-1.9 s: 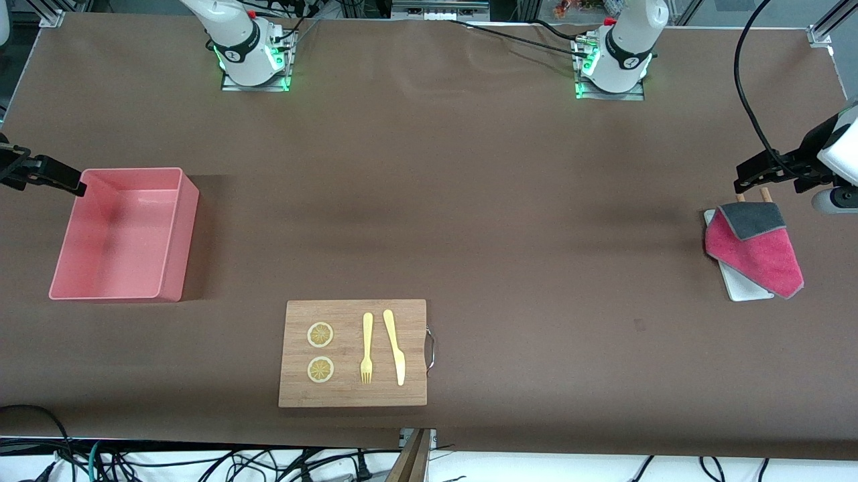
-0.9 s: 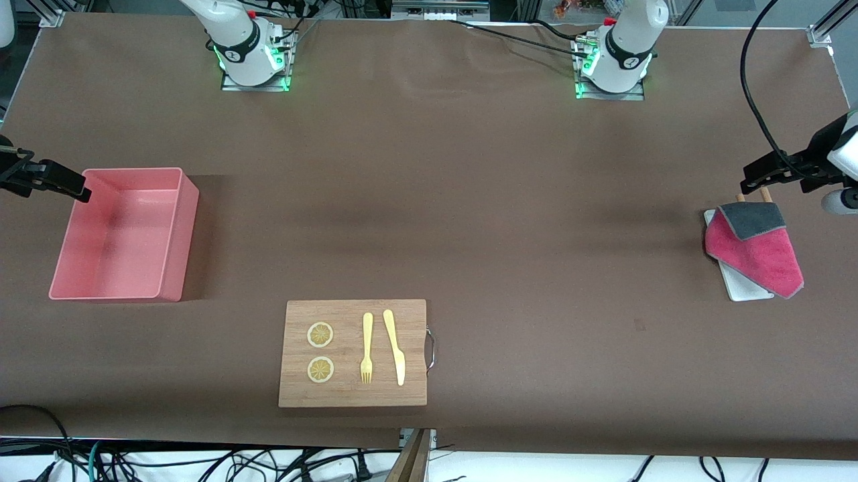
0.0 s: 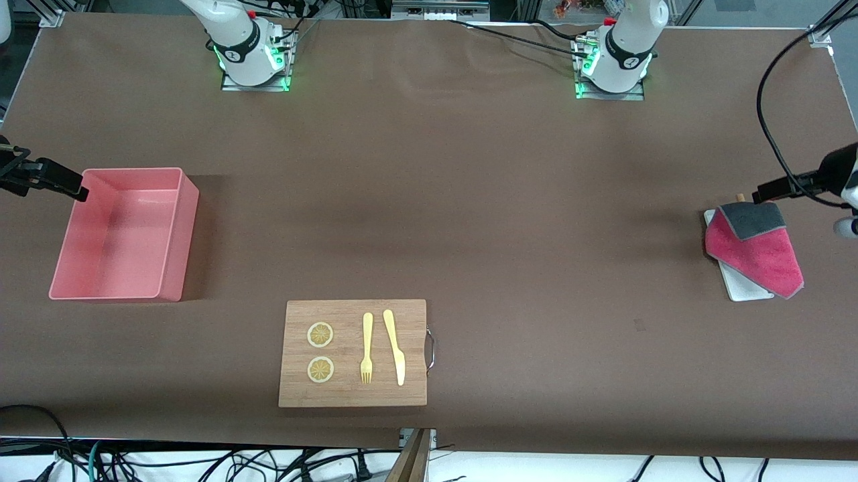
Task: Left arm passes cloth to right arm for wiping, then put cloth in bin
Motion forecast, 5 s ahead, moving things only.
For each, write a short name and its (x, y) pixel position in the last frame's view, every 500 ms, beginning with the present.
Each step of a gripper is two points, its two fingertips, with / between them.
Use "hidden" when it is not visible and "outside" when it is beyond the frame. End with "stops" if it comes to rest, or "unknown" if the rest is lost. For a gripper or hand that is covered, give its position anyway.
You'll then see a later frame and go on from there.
robot's left gripper: (758, 198)/(807, 191) (777, 229)/(819, 216) (787, 236)/(825, 223) (777, 237)/(810, 225) (774, 236)/(801, 227) (776, 235)/(792, 229) (777, 234)/(791, 230) (784, 235)/(794, 232) (785, 235)/(800, 231) (784, 235)/(800, 232) (790, 234)/(791, 234)

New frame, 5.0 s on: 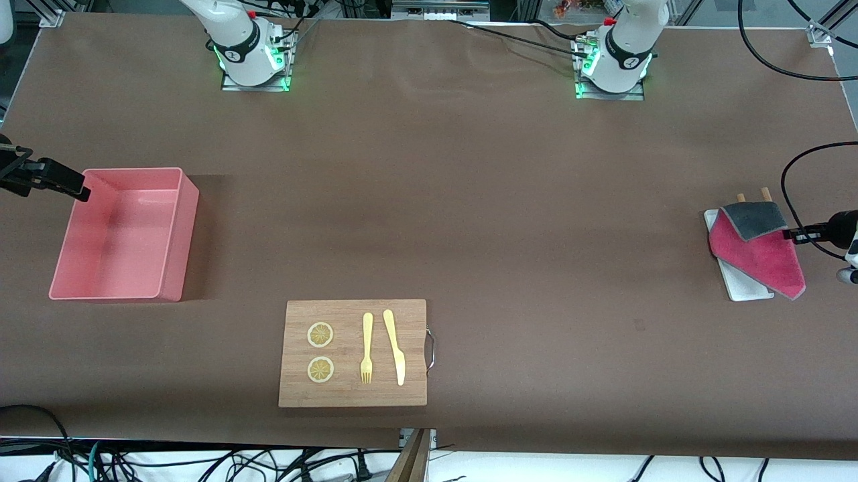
pink and grey cloth: (757, 246) (757, 246) (757, 246) (757, 246) (758, 247) (760, 249) (763, 250) (741, 247) (700, 241) (613, 232) (496, 230)
robot's left gripper: (790, 234)/(791, 234) (785, 236)/(792, 234) (778, 238)/(806, 231) (775, 237)/(798, 232) (781, 237)/(792, 234) (789, 238)/(792, 237) (790, 238)/(791, 238) (813, 238)/(814, 238) (766, 227)/(767, 227) (626, 208)/(626, 208) (494, 216)/(495, 215)
robot's right gripper: (30, 191)/(85, 196) (31, 192)/(85, 196) (31, 192)/(86, 196) (31, 192)/(86, 196) (32, 192)/(86, 196) (32, 192)/(86, 196) (32, 192)/(86, 196) (32, 192)/(86, 196) (35, 192)/(88, 197) (67, 206)/(117, 208) (122, 238)/(168, 240)

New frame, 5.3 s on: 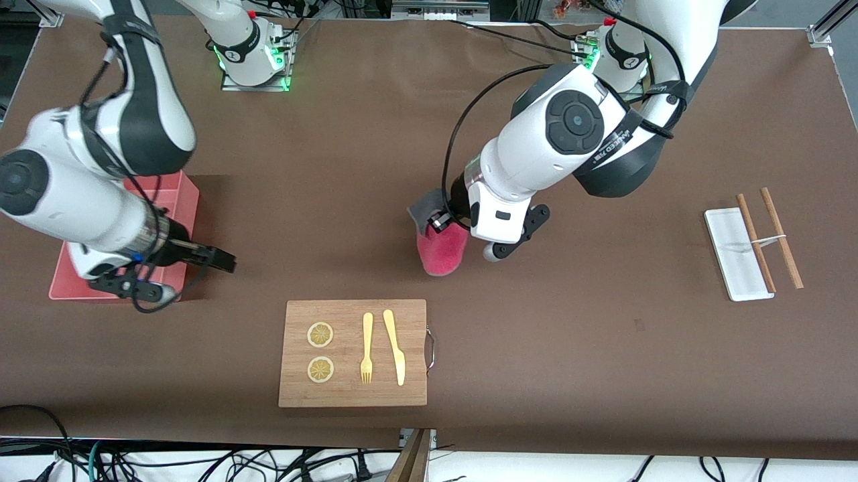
pink and grey cloth: (438, 237) (411, 239) (393, 242) (394, 244) stops
robot's left gripper: (441, 220)/(442, 220) (404, 220)/(404, 219) (388, 229)/(388, 228) stops
robot's right gripper: (188, 259)/(229, 267) (242, 272)/(275, 289) (293, 278)/(316, 303) (316, 292)/(334, 318) (339, 297)/(359, 323) (360, 293)/(380, 319) (379, 271)/(399, 298) (374, 254)/(396, 280) (360, 256)/(381, 284) (364, 256)/(381, 289) (373, 255)/(384, 292)

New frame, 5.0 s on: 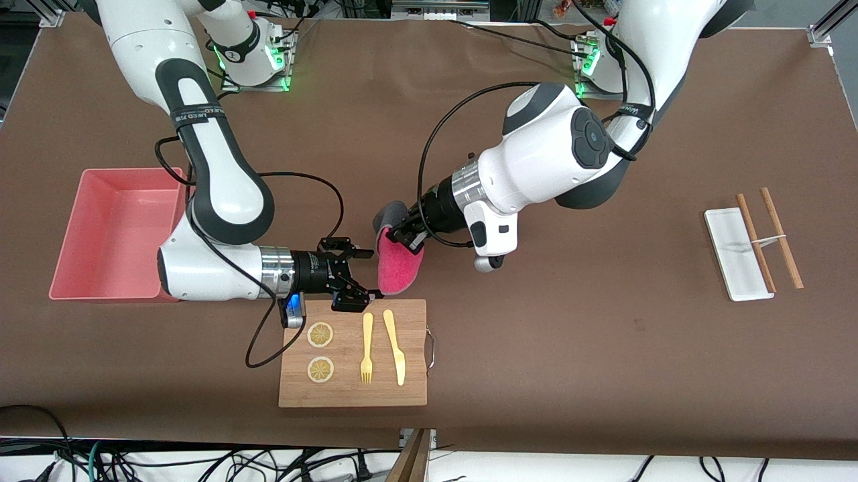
pink and grey cloth: (397, 250) (397, 249) (400, 244) (402, 243) (396, 249) (381, 260) (350, 266) (349, 265) (310, 261) (272, 257) (264, 257)
robot's left gripper: (388, 234)/(389, 234) (388, 235)/(389, 234) (388, 235)/(389, 234) (388, 235)/(389, 235) (388, 235)/(389, 235) (385, 243)/(394, 227) (417, 279)/(432, 238) (494, 243)/(521, 207) (604, 150)/(648, 131) (708, 154)/(755, 142) (690, 179)/(736, 169)
robot's right gripper: (373, 255)/(384, 292) (379, 252)/(391, 287) (390, 254)/(396, 270) (395, 254)/(398, 260) (395, 246)/(395, 246) (364, 247)/(365, 247) (342, 238)/(342, 238) (329, 228)/(330, 228) (267, 240)/(267, 240) (202, 243)/(203, 243) (218, 246)/(219, 246)

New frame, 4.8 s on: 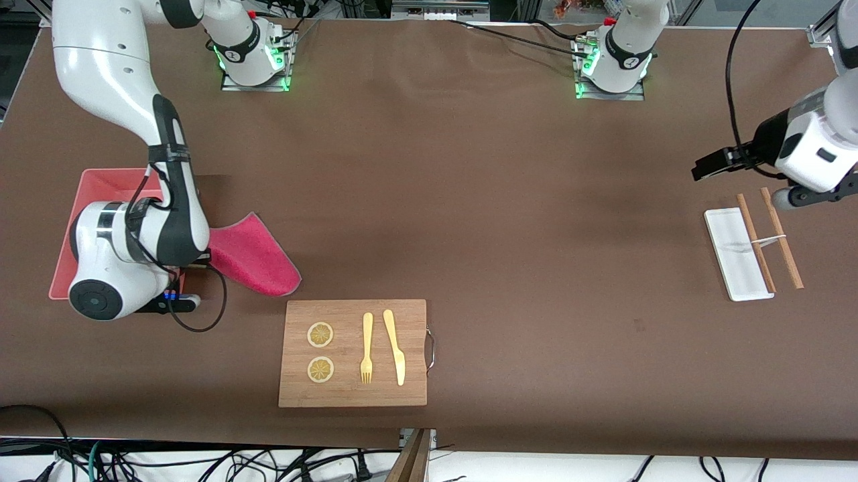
pink and grey cloth: (251, 254) (279, 259) (332, 261) (379, 258) (351, 248) (312, 256) (268, 254) (196, 239) (124, 217) (100, 210) (122, 225)
robot's left gripper: (697, 173)/(744, 162) (692, 179)/(738, 168) (690, 176)/(737, 166) (699, 167)/(748, 159) (694, 166)/(745, 163) (694, 195)/(745, 198) (710, 196)/(762, 198) (704, 186)/(756, 190) (701, 175)/(753, 179) stops
robot's right gripper: (195, 245)/(196, 245) (269, 247)/(270, 247) (349, 249)/(349, 250) (394, 243)/(395, 243) (319, 245)/(320, 245) (260, 247)/(260, 247) (211, 252)/(212, 252) (159, 233)/(159, 233) (61, 190)/(62, 190) (58, 195)/(59, 195) (98, 215)/(98, 215)

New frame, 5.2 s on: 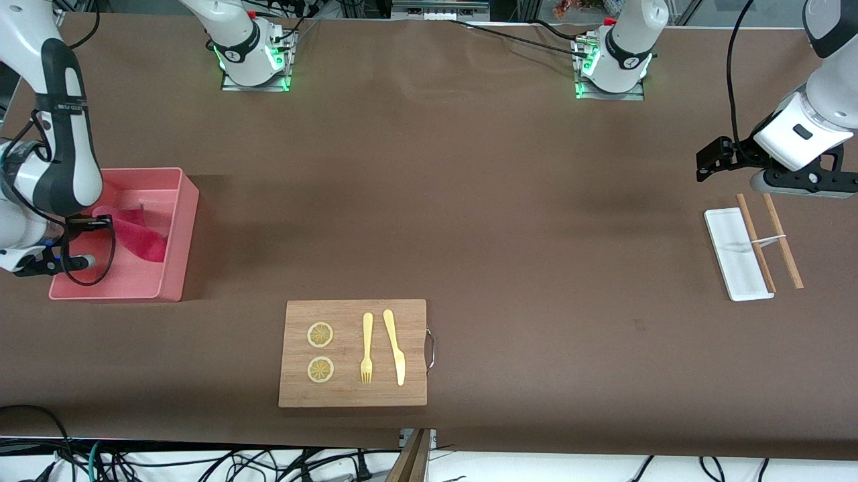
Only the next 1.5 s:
robot's right gripper: (103, 225)/(104, 225) (102, 242)/(120, 241) (41, 201)/(88, 196) (19, 167)/(79, 155)

